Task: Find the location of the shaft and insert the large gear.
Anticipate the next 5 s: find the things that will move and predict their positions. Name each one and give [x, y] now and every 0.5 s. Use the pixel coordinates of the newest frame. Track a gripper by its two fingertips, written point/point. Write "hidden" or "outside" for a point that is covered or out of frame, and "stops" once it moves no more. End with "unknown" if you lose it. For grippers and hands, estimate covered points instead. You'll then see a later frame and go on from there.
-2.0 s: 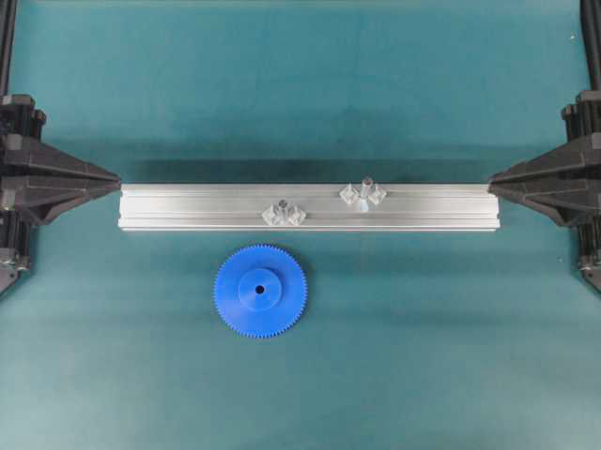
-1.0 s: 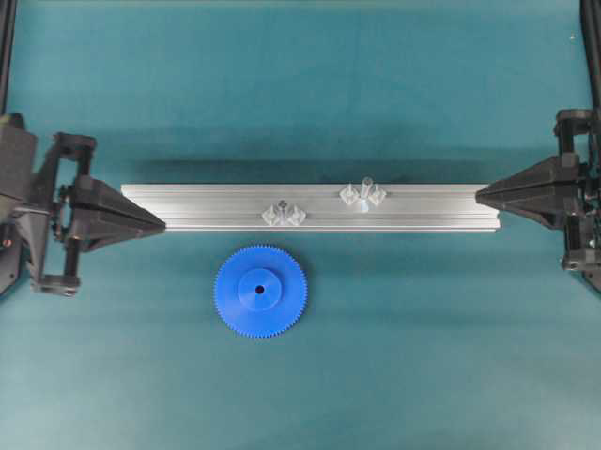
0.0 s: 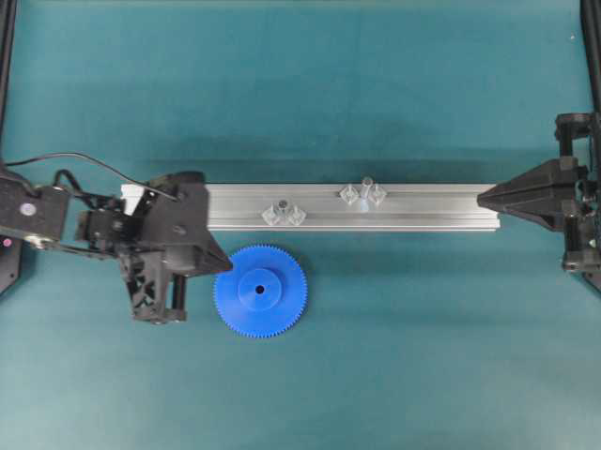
left gripper: [233, 263]/[232, 269] [246, 268]/[244, 279] [257, 269]/[252, 292] [262, 266]/[254, 305] [264, 264]/[254, 313] [265, 262]/[255, 316] [264, 262]/[255, 317] [264, 264]/[256, 317] [263, 266]/[256, 314] stops

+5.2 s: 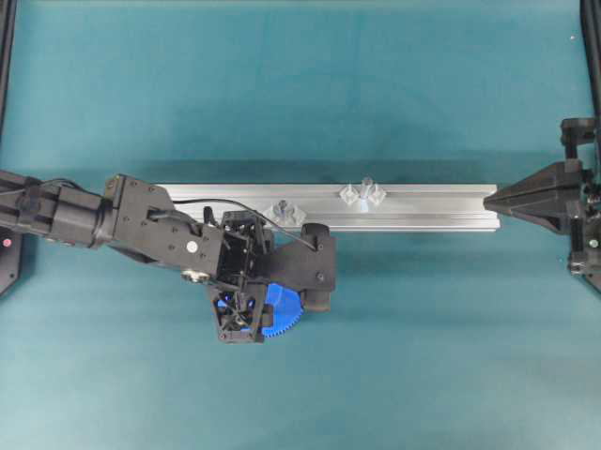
large blue gear: [260, 291] [265, 289] [278, 281] [295, 266] [312, 240] [333, 209] [347, 197] [361, 186] [370, 179] stops
left gripper: [263, 269]/[256, 311] [268, 267]/[262, 310] [281, 260]/[275, 303] [298, 244]/[292, 287] [313, 218]/[309, 262] [334, 186]/[331, 231] [348, 175]/[346, 220] [361, 163]/[361, 208] [370, 156]/[370, 201] stops

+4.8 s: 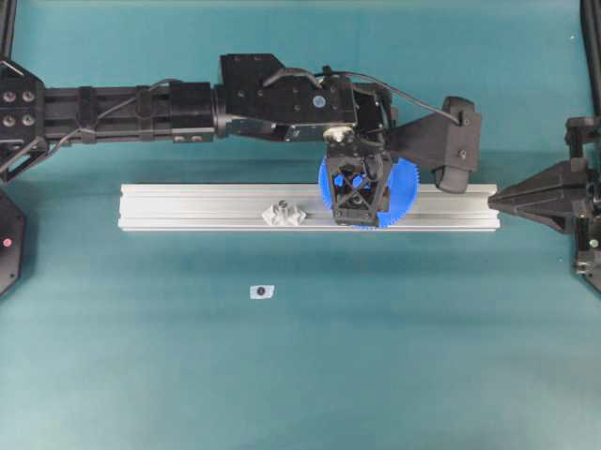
left gripper: [369, 156]/[369, 201] [369, 155]/[369, 200] [366, 154]/[366, 199] [368, 154]/[368, 199] [368, 155]/[368, 200] [368, 153]/[368, 202] [368, 152]/[368, 203] [368, 152]/[368, 203] [369, 153]/[369, 206] [370, 156]/[370, 213] [370, 157]/[370, 217]

